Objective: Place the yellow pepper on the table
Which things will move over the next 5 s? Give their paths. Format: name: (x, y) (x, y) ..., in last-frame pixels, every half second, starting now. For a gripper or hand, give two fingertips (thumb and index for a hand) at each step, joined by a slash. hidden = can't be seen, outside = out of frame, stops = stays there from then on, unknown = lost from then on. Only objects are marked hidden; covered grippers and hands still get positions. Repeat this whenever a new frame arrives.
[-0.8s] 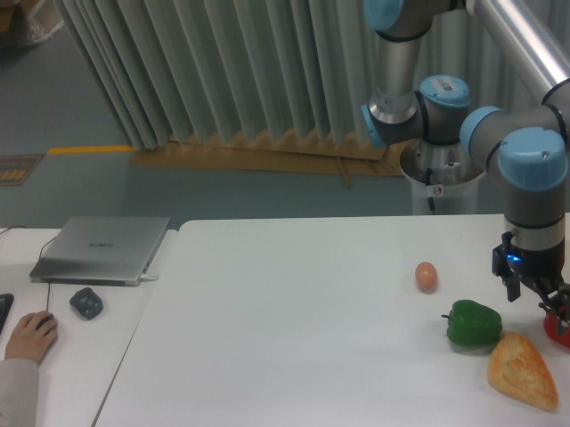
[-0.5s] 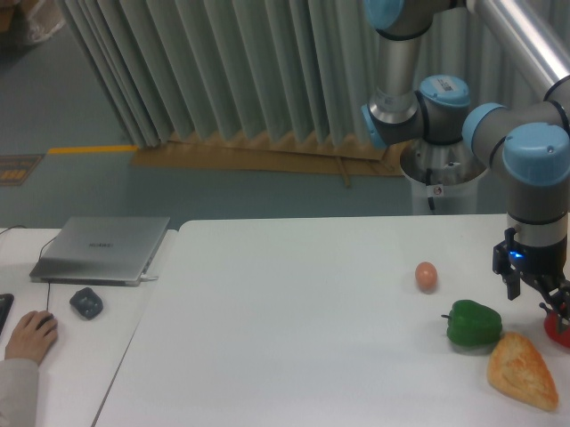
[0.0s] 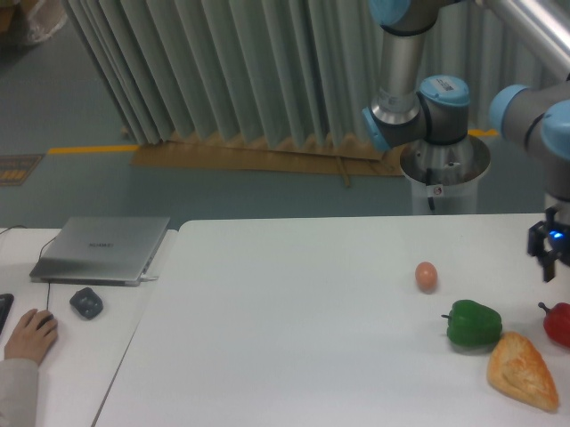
human hand: (19, 323)/(35, 310) (19, 323)/(36, 310) (19, 323)/(36, 310) (19, 323)/(36, 310) (19, 323)/(36, 310) (19, 323)/(36, 310) (19, 323)/(36, 310) (17, 323)/(33, 310) (7, 324)/(23, 311) outside outside
gripper: outside/(552, 277) outside outside outside outside outside outside outside outside outside outside

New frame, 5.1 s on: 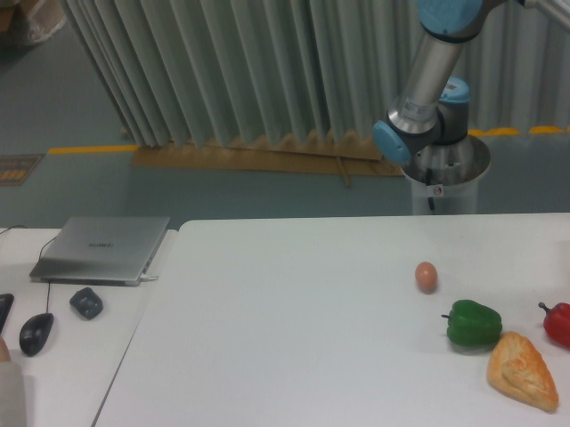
yellow bell pepper: hidden hidden hidden hidden (557, 270) (529, 286) (509, 301) stops
gripper: outside outside outside outside outside/(550, 258) (538, 293)/(517, 273) (514, 309)/(495, 289) (525, 315)/(495, 284) (537, 317)/(501, 284) (526, 290)/(492, 258) (488, 242)/(461, 208)

